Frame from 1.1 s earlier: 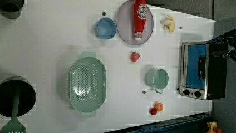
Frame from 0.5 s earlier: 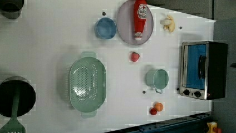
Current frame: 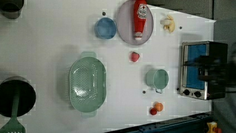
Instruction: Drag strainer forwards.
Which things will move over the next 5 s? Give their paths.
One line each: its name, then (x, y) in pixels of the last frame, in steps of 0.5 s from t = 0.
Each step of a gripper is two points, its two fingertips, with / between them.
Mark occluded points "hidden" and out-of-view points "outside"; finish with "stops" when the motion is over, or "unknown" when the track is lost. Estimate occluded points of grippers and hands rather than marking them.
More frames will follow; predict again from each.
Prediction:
green oval strainer: (88, 85) (88, 85) (88, 85) (88, 85) (88, 84) (88, 81) (87, 74) (87, 62) (85, 51) (83, 42) (83, 34)
black robot gripper: (184, 64)/(198, 78) (130, 78)/(147, 91) (108, 73)/(121, 91) (97, 71)/(105, 89) (91, 67)/(96, 85) (85, 60)/(89, 78) (81, 51)/(85, 71) (81, 39)/(84, 59) (82, 28)/(83, 48) (82, 18)/(82, 38) (85, 8)/(84, 29)

